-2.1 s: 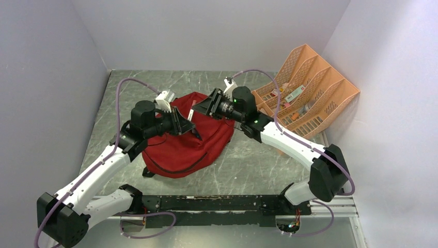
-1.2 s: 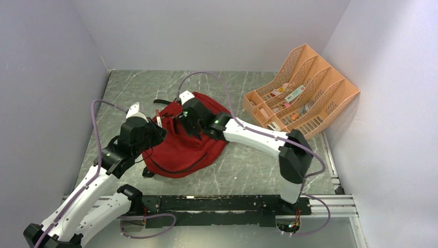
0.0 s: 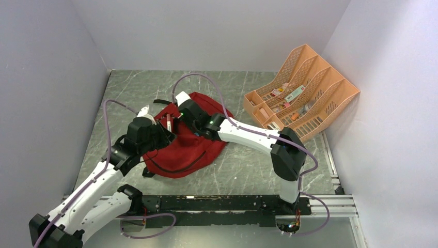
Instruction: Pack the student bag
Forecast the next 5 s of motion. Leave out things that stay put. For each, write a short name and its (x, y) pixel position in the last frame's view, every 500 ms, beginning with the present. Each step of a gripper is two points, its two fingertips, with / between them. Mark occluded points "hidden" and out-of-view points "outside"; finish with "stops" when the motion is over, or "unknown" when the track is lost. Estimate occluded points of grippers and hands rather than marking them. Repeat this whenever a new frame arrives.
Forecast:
white pen with reddish cap: (169, 124) (182, 126) (187, 128) (186, 125) (188, 123) hidden hidden hidden hidden hidden hidden
robot's left gripper: (174, 136)/(175, 136) (187, 139)/(188, 139) (192, 141)/(193, 140) (190, 132)/(191, 131) (192, 130)/(194, 128) (191, 129)/(195, 127) (181, 127)/(183, 126) (165, 134)/(174, 131) (164, 133)/(172, 129) (155, 126)/(161, 122) (157, 130)/(163, 126)
robot's right gripper: (193, 121)/(193, 121) (194, 123)/(194, 123) (193, 123)/(193, 123) (193, 124)/(193, 124) (193, 124)/(193, 124) (193, 124)/(193, 124) (193, 124)/(193, 124) (189, 136)/(190, 136) (187, 146)/(190, 143) (180, 132)/(186, 128) (165, 115)/(171, 113)

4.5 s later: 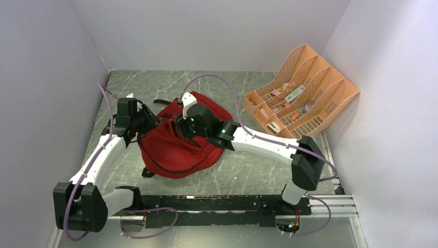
robot's left gripper: (155, 126)/(161, 122) (157, 129)/(163, 126) (157, 133)/(163, 130) stops
robot's right gripper: (178, 129)/(184, 125) (166, 116)/(172, 113) (167, 123)/(173, 121) (166, 124)/(172, 122) (169, 122)/(170, 122) (170, 119)/(171, 118) (168, 118)/(170, 116) (166, 119)/(172, 117) (164, 115)/(170, 112) (167, 123)/(171, 120) (169, 118)/(170, 118)

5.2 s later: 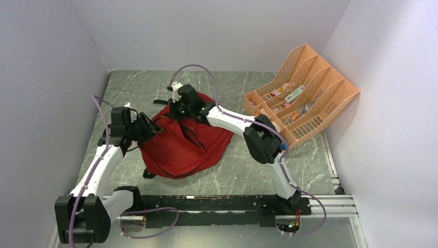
robot's left gripper: (156, 133)/(162, 129) (160, 120)/(165, 115) (162, 119)/(167, 113) (166, 121)/(170, 115) (172, 122)/(175, 118) (172, 121)/(175, 119) (172, 121)/(174, 119) (173, 120)/(175, 119) (176, 119)/(176, 119) stops

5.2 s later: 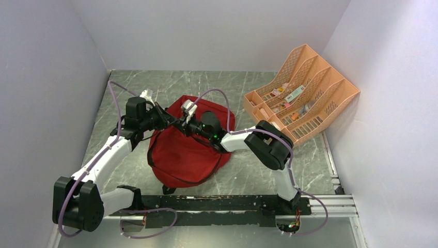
robot's left gripper: (177, 119)/(177, 119) (176, 120)/(176, 120) (176, 119)/(176, 119) (159, 117)/(165, 113) (158, 128)/(164, 126) (160, 116)/(167, 119) (166, 122)/(174, 129) (169, 123)/(172, 126) (172, 126)/(173, 126) (172, 126)/(172, 126) (166, 122)/(171, 124)
robot's right gripper: (172, 123)/(172, 122) (170, 123)/(173, 120) (172, 122)/(172, 122) (170, 115)/(170, 115) (170, 111)/(170, 111) (170, 113)/(170, 113) (170, 113)/(170, 113) (169, 113)/(169, 113) (174, 118)/(174, 118) (179, 121)/(179, 121) (180, 118)/(180, 118)

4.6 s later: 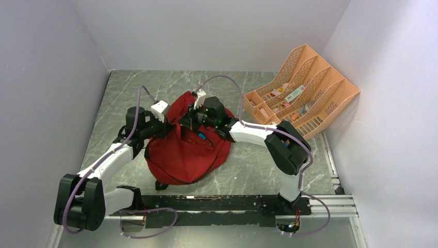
robot's left gripper: (173, 126)/(173, 126) (160, 121)/(167, 121) (168, 132)/(174, 126) (164, 124)/(171, 117) (165, 126)/(172, 118) (166, 133)/(172, 121) (173, 133)/(177, 123) (174, 128)/(174, 128) (169, 129)/(169, 129) (160, 126)/(160, 126) (161, 126)/(161, 126)
robot's right gripper: (179, 121)/(179, 121) (180, 120)/(180, 120) (181, 122)/(181, 122) (175, 126)/(175, 126) (174, 123)/(174, 123) (173, 123)/(173, 123) (173, 125)/(173, 125) (173, 128)/(173, 128) (174, 131)/(174, 131) (183, 137)/(183, 137) (197, 140)/(197, 140)

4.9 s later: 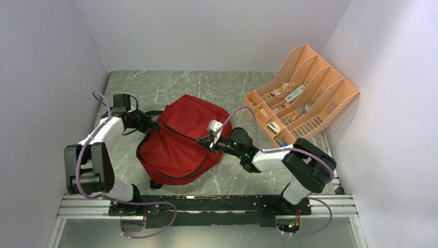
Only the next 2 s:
robot's left gripper: (161, 125)/(161, 125) (164, 126)/(164, 125) (144, 104)/(157, 94) (136, 98)/(155, 99) (123, 118)/(144, 115)
robot's right gripper: (196, 140)/(196, 140) (204, 142)/(204, 142) (210, 124)/(215, 121) (221, 113)/(241, 108) (236, 119)/(256, 116)

